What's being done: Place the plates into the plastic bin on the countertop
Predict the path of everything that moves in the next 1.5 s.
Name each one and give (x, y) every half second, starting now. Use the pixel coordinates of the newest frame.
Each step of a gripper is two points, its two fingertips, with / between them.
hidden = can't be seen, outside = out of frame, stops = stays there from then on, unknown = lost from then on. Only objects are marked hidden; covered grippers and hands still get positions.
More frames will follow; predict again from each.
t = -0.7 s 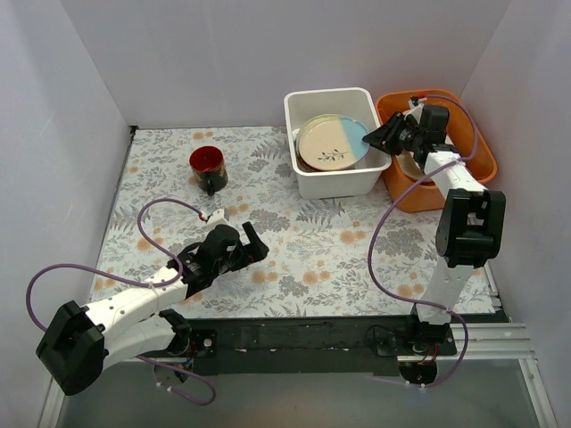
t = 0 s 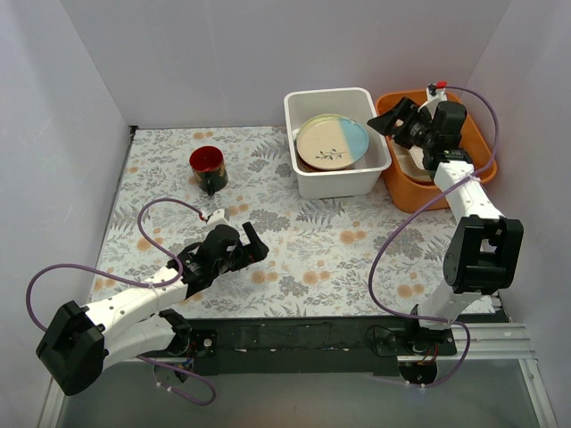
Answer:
robot's left gripper: (240, 257)/(267, 247) (238, 254)/(265, 244) (239, 255)/(267, 246) (243, 240)/(271, 233)
robot's right gripper: (370, 122)/(386, 130) (368, 139)/(388, 147) (339, 189)/(363, 189) (341, 226)/(366, 225)

